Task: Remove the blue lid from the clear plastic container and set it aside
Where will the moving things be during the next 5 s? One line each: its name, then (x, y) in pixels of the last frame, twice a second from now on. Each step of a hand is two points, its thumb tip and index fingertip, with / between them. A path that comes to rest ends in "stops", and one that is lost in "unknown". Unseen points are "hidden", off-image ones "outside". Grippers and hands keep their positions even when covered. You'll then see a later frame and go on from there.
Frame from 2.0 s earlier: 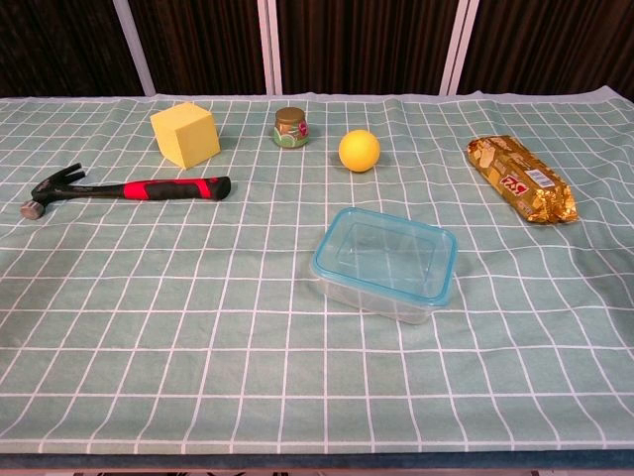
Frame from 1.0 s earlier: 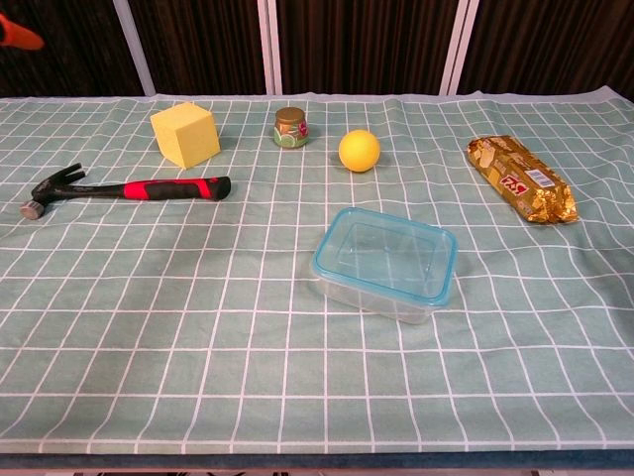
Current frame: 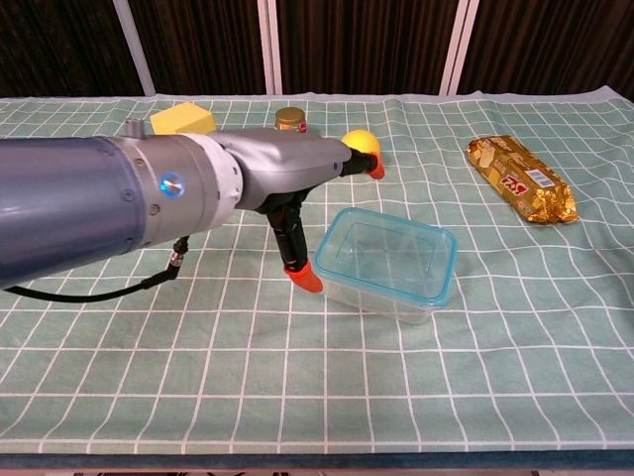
blue plastic lid: (385, 255) (386, 255) (387, 256) (384, 254) (377, 244) (364, 255) (357, 258) (347, 253) (343, 252) stops
clear plastic container: (382, 269) (383, 268) (384, 269) (382, 266) (375, 256) (362, 266) (355, 270) (345, 265) (341, 264) stops
left robot hand: (320, 290)/(381, 177) (338, 296)/(387, 200) (347, 305)/(396, 212) (345, 307)/(401, 212) (337, 285)/(402, 196) (319, 296)/(389, 211) (315, 302)/(382, 217) (308, 298)/(372, 212) (305, 298)/(367, 212) stops
right robot hand: outside outside outside outside outside (498, 265)/(484, 152) (402, 280)/(394, 167) (397, 299)/(391, 188) (395, 312)/(390, 202) (390, 315)/(387, 206) (386, 311)/(386, 202)

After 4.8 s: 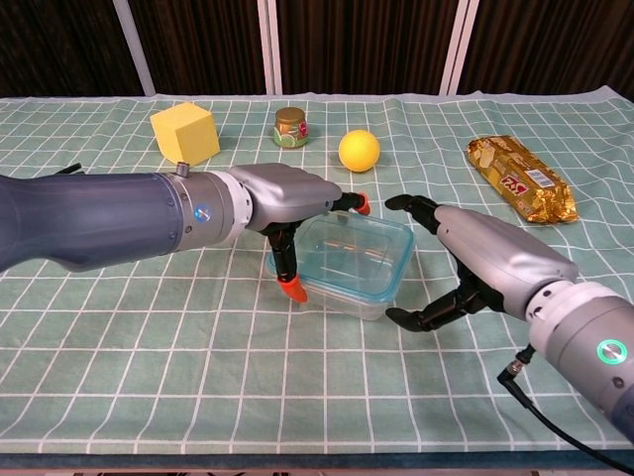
blue plastic lid: (342, 253) (342, 254) (342, 255) (340, 254) (339, 254) (339, 254) (336, 246) (336, 242) (341, 239) (355, 236) (371, 233)
clear plastic container: (340, 265) (340, 266) (340, 267) (339, 266) (338, 266) (338, 266) (335, 260) (336, 260) (341, 262) (356, 259) (370, 258)
left robot hand: (304, 300)/(365, 214) (305, 302)/(366, 215) (305, 302)/(366, 215) (302, 302)/(363, 215) (303, 302)/(362, 216) (302, 302)/(362, 215) (296, 297)/(357, 210) (297, 295)/(360, 211) (307, 296)/(370, 214) (319, 297)/(381, 209) (327, 302)/(390, 210)
right robot hand: (386, 312)/(385, 203) (385, 309)/(386, 200) (383, 305)/(387, 198) (381, 305)/(387, 199) (380, 305)/(386, 200) (378, 307)/(384, 202) (365, 288)/(376, 180) (359, 273)/(375, 163) (360, 263)/(375, 151) (368, 267)/(383, 156) (374, 262)/(390, 154)

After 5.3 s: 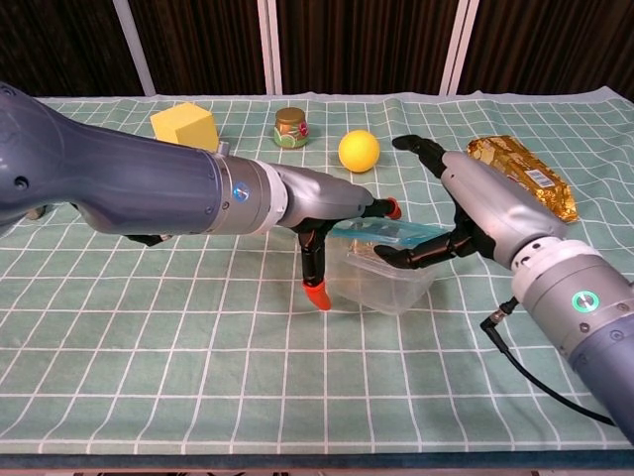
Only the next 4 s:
blue plastic lid: (381, 229) (393, 229) (403, 226) (401, 208) (403, 181) (401, 161) (460, 156) (533, 191) (513, 247)
clear plastic container: (375, 259) (382, 263) (383, 267) (357, 272) (321, 303) (290, 311) stops
left robot hand: (328, 308)/(395, 218) (328, 296)/(392, 204) (322, 277)/(383, 183) (294, 261)/(355, 164) (261, 268)/(324, 170) (206, 244)/(275, 144) (117, 194)/(183, 84) (0, 177)/(56, 45) outside
right robot hand: (374, 248)/(392, 143) (401, 232)/(403, 182) (425, 212)/(412, 219) (418, 191)/(404, 201) (426, 163)/(409, 176) (425, 143)/(408, 157) (488, 139)/(481, 125) (580, 181)/(598, 84) outside

